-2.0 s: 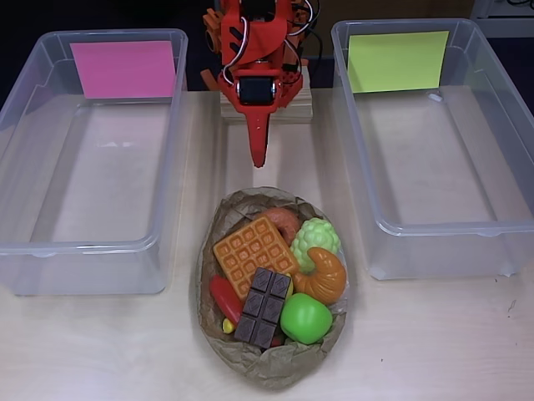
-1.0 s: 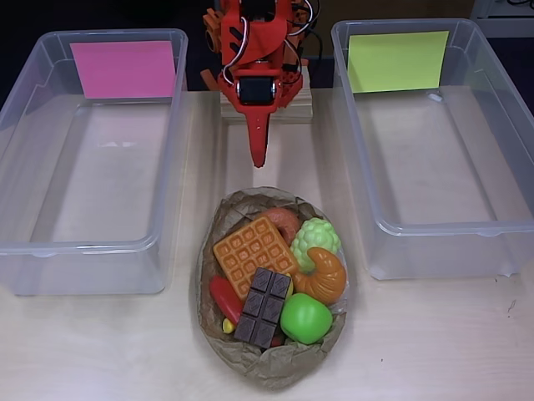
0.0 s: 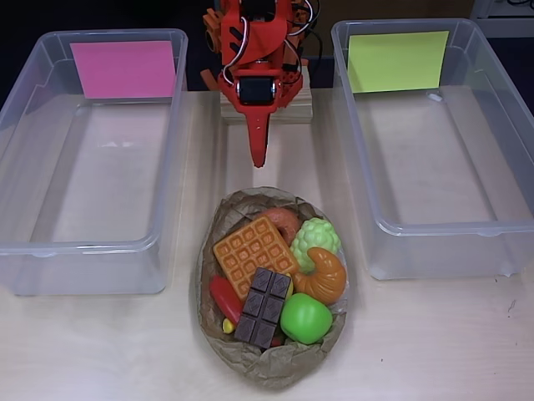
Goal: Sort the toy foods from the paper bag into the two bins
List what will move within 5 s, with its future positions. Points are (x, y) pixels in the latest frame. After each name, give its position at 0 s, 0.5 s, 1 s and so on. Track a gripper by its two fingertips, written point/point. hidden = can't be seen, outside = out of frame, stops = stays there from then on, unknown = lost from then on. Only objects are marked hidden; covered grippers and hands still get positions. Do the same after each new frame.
toy croissant: (324, 277) (324, 277) (324, 277) (324, 277) (324, 277) (324, 277) (324, 278) (323, 280) (323, 283) (326, 288) (334, 266)
light green toy grapes: (313, 246) (313, 246) (313, 246) (313, 246) (313, 246) (313, 246) (313, 247) (311, 251) (305, 258) (295, 272) (294, 265)
yellow toy banana bunch: (259, 303) (259, 303) (259, 303) (259, 303) (259, 303) (259, 303) (259, 304) (258, 305) (253, 308) (244, 313) (245, 312)
gripper: (259, 165)/(259, 165) (259, 165)/(259, 165) (259, 165)/(259, 166) (268, 147)/(268, 147) (265, 147)/(265, 147) (286, 200)/(289, 229) (315, 211)/(315, 247) (320, 228)/(308, 260) (317, 236)/(302, 263) (325, 261)/(321, 278) (328, 259)/(327, 264)

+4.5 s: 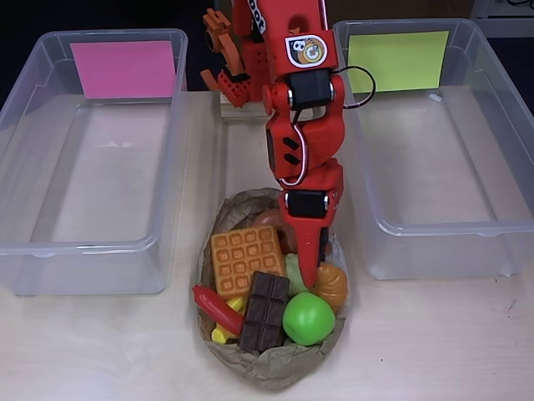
toy croissant: (326, 288) (334, 266) (341, 243) (368, 211) (471, 138) (455, 165) (439, 193) stops
light green toy grapes: (295, 272) (294, 265) (293, 259) (292, 254) (292, 254) (292, 254) (292, 254) (292, 254) (292, 254) (295, 256) (295, 258)
brown toy chocolate bar: (264, 312) (269, 312) (274, 312) stops
gripper: (325, 261)/(321, 278) (328, 259)/(327, 264) (333, 245)/(333, 245) (321, 192)/(321, 192) (444, 136)/(444, 136) (450, 169)/(451, 174) (433, 135)/(432, 140) (390, 142)/(399, 158) (298, 209)/(282, 239) (274, 223)/(261, 246) (271, 231)/(266, 242)

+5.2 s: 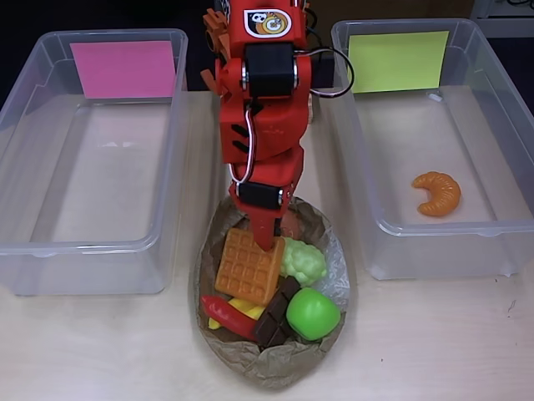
square toy waffle: (249, 267) (290, 214) (330, 161) (388, 119) (436, 99) (412, 125) (414, 132) stops
red toy chili pepper: (235, 321) (236, 320) (237, 319) (237, 319) (237, 319) (237, 319) (237, 319) (237, 319) (237, 319) (240, 314) (246, 299)
yellow toy banana bunch: (244, 307) (246, 306) (247, 304) (248, 304) (248, 304) (248, 304) (248, 304) (248, 304) (248, 304) (250, 300) (251, 295)
gripper: (272, 236)/(271, 237) (271, 231)/(271, 231) (303, 153)/(303, 154) (430, 56)/(431, 56) (445, 76)/(445, 76) (435, 107)/(432, 111) (465, 79)/(473, 96) (344, 152)/(358, 170) (267, 249)/(260, 294) (246, 285)/(235, 327) (245, 296)/(244, 302)

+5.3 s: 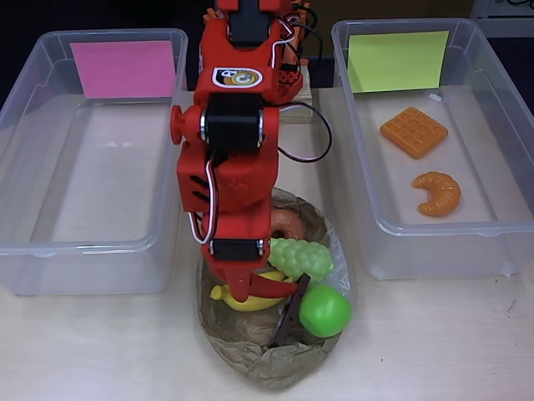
red toy chili pepper: (251, 282) (239, 199) (123, 161) (104, 162) (115, 166) (121, 175) stops
light green toy grapes: (296, 257) (296, 258) (296, 258) (296, 258) (296, 258) (296, 258) (296, 259) (295, 260) (295, 260) (287, 261) (280, 262)
green toy apple: (325, 310) (315, 314) (315, 314) (315, 314) (315, 314) (315, 314) (315, 314) (315, 314) (315, 314) (307, 311) (303, 312)
brown toy chocolate bar: (290, 312) (282, 312) (282, 312) (282, 312) (282, 312) (282, 312) (282, 312) (282, 312) (282, 312) (274, 317) (267, 317)
yellow toy banana bunch: (250, 292) (250, 291) (250, 291) (250, 291) (250, 291) (250, 291) (250, 291) (250, 290) (250, 290) (245, 308) (241, 307)
gripper: (244, 278)/(243, 285) (232, 204)/(232, 209) (95, 150)/(89, 153) (109, 154)/(100, 158) (130, 151)/(105, 164) (118, 138)/(93, 151) (162, 152)/(144, 167) (303, 204)/(286, 233) (321, 234)/(302, 263) (307, 246)/(293, 277) (302, 243)/(288, 285)

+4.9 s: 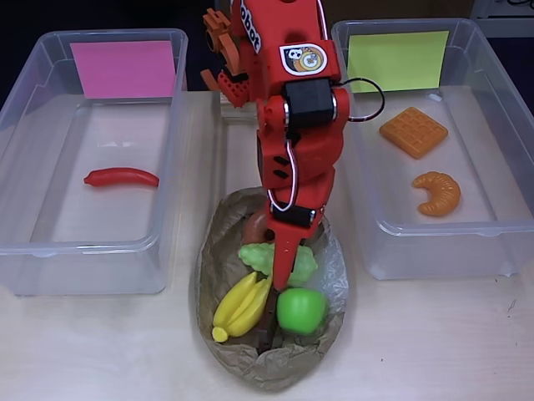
light green toy grapes: (281, 261) (276, 262) (288, 243) (300, 224) (292, 204) (202, 187) (113, 169) (106, 197) (72, 192) stops
brown toy chocolate bar: (269, 318) (263, 313) (265, 311) (267, 309) stops
gripper: (300, 241)/(286, 282) (297, 248)/(283, 289) (289, 235)/(273, 268) (283, 238)/(280, 248) (260, 196)/(260, 205) (96, 119)/(85, 123) (114, 160)/(102, 167) (121, 176)/(88, 206) (101, 131)/(69, 155) (234, 169)/(224, 198) (311, 260)/(308, 303)

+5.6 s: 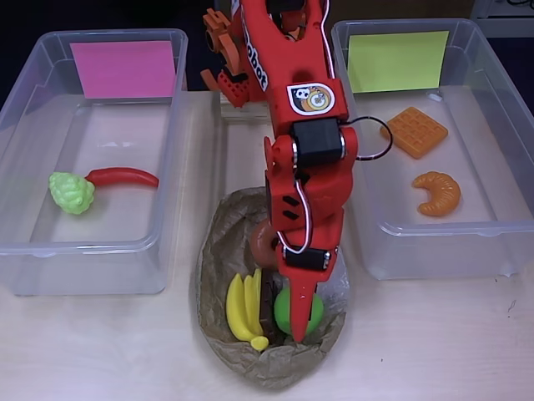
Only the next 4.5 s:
green toy apple: (299, 311) (292, 296) (257, 225) (143, 110) (109, 136) (118, 192) (140, 209) (146, 200) (149, 186) (142, 203)
gripper: (312, 290)/(303, 334) (302, 293)/(297, 318) (267, 225)/(267, 247) (124, 99)/(105, 109) (130, 127)/(102, 137) (139, 132)/(102, 147) (164, 144)/(152, 151) (201, 164)/(197, 172) (277, 232)/(223, 251) (296, 289)/(242, 300)

